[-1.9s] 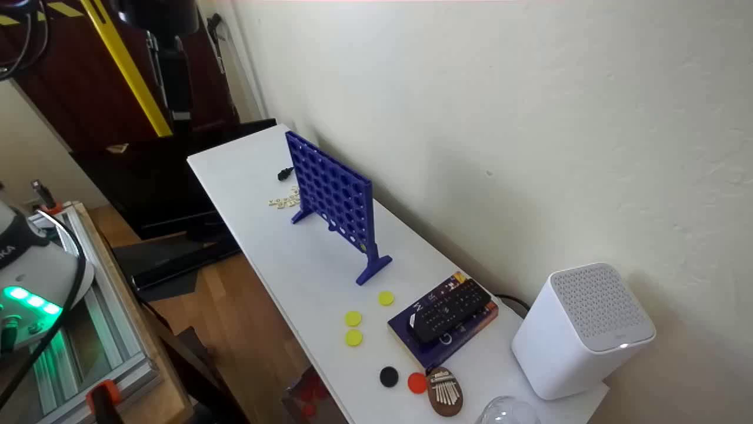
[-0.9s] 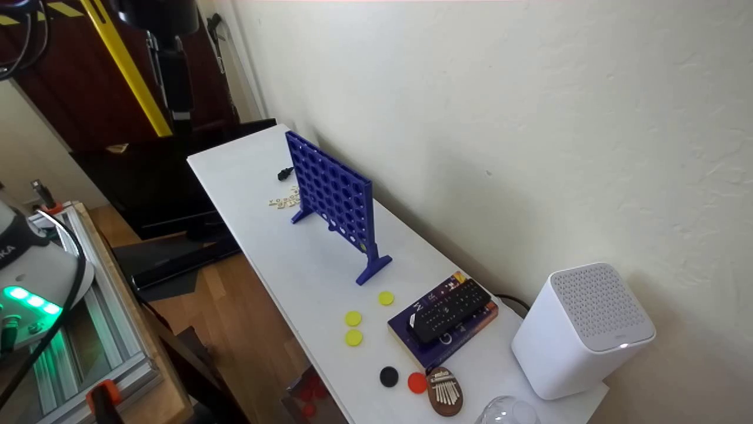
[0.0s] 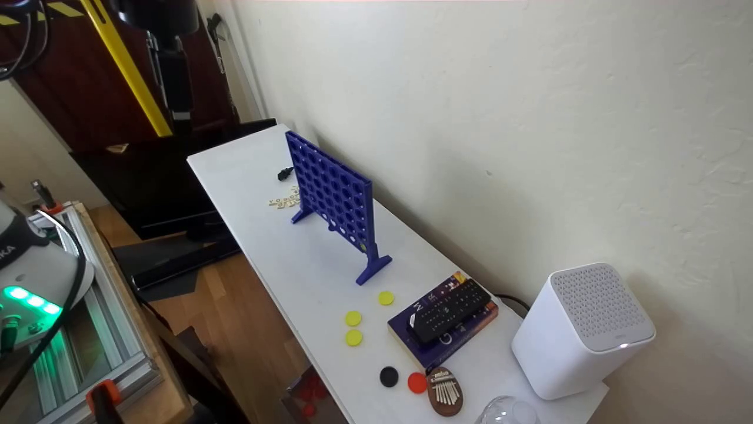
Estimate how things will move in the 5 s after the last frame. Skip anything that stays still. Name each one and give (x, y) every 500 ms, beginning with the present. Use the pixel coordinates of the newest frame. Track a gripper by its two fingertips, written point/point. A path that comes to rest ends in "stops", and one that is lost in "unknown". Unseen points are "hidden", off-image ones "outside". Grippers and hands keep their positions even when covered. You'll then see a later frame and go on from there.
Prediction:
gripper: (185, 133)/(177, 106) (185, 134)/(178, 107) (204, 150)/(199, 120) (242, 159)/(232, 130) (259, 178)/(248, 146) (269, 202)/(258, 167) (269, 206)/(259, 170) (269, 206)/(259, 170) (264, 219)/(258, 182) (276, 228)/(272, 189) (294, 241)/(288, 201)

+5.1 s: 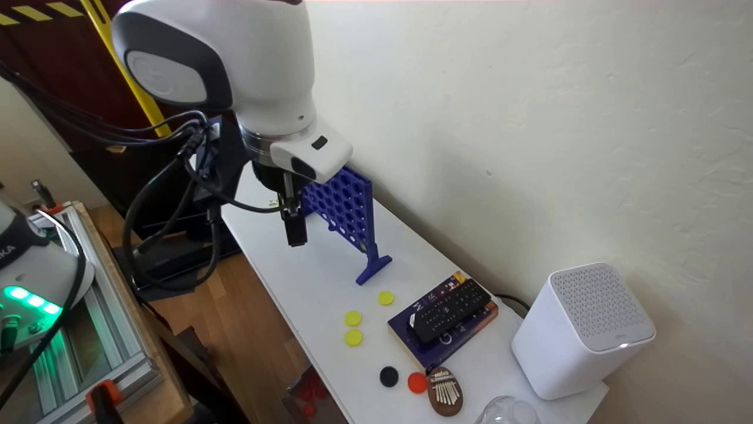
gripper: (297, 244)/(290, 204) (297, 245)/(291, 205) (299, 245)/(293, 206) (314, 264)/(307, 225) (328, 298)/(317, 259) (337, 295)/(325, 257) (355, 315)/(341, 277) (357, 335)/(339, 297) (363, 333)/(340, 299) (369, 328)/(344, 297) (372, 326)/(346, 298)

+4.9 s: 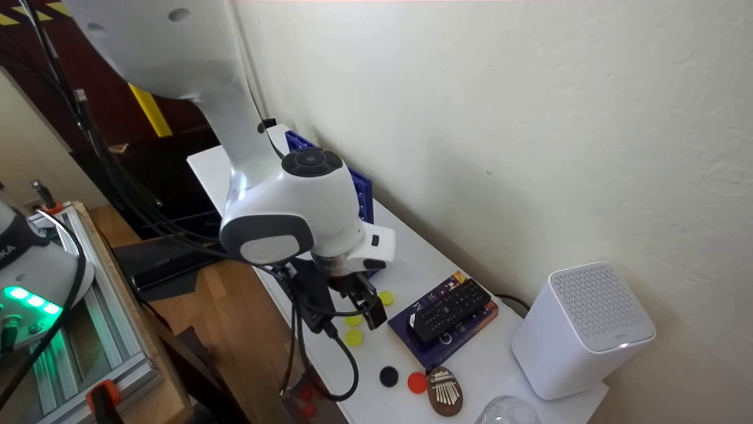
gripper: (372, 326)/(346, 297) (373, 323)/(347, 297) (372, 322)/(345, 297) (375, 328)/(348, 303) (376, 327)/(348, 303) (376, 328)/(347, 303) (373, 329)/(344, 304) (369, 331)/(342, 306) (363, 328)/(348, 314) stops

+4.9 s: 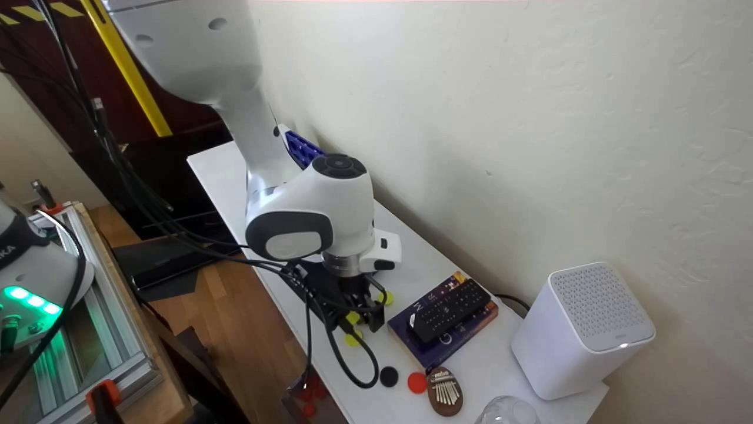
gripper: (361, 326)/(348, 314) (363, 324)/(350, 311) (359, 327)/(346, 312) (363, 327)/(340, 301) (363, 323)/(340, 298) (364, 325)/(342, 301) (366, 325)/(345, 304) (364, 326)/(345, 306) (365, 326)/(347, 308) (364, 323)/(349, 310) (363, 321)/(352, 312)

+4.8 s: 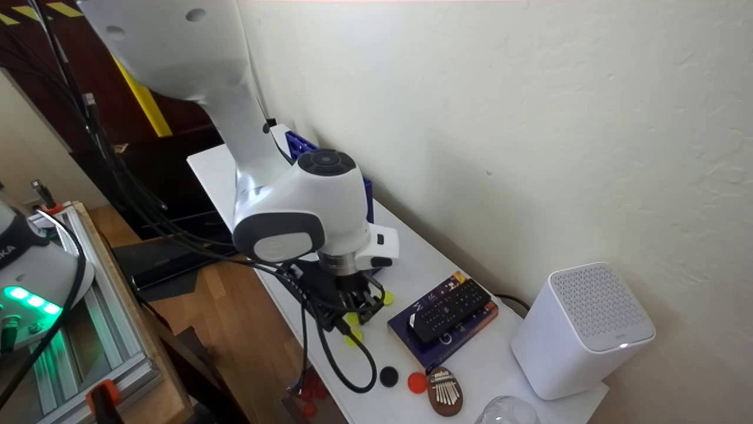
yellow game disc: (353, 319) (353, 319) (354, 320) (353, 311) (351, 300) hidden hidden hidden (342, 233) (343, 226) (343, 216)
gripper: (362, 321)/(351, 311) (363, 321)/(352, 312) (362, 325)/(352, 315) (362, 316)/(352, 305) (356, 297)/(347, 286) (348, 284)/(340, 273) (343, 269)/(335, 257) (339, 256)/(331, 244) (344, 247)/(336, 235) (348, 238)/(340, 226) (349, 228)/(341, 216)

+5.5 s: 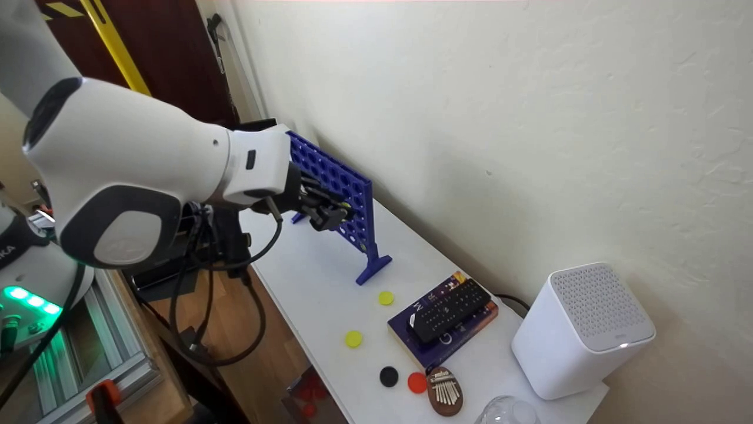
yellow game disc: (344, 206) (342, 194) (341, 181) (341, 180) (340, 179) (347, 182) (359, 180) (361, 166) (356, 161) stops
gripper: (350, 214)/(341, 202) (348, 204)/(338, 192) (347, 189)/(337, 177) (347, 186)/(337, 175) (347, 186)/(337, 175) (354, 190)/(342, 179) (368, 188)/(354, 178) (369, 171)/(354, 162) (363, 167)/(348, 158) stops

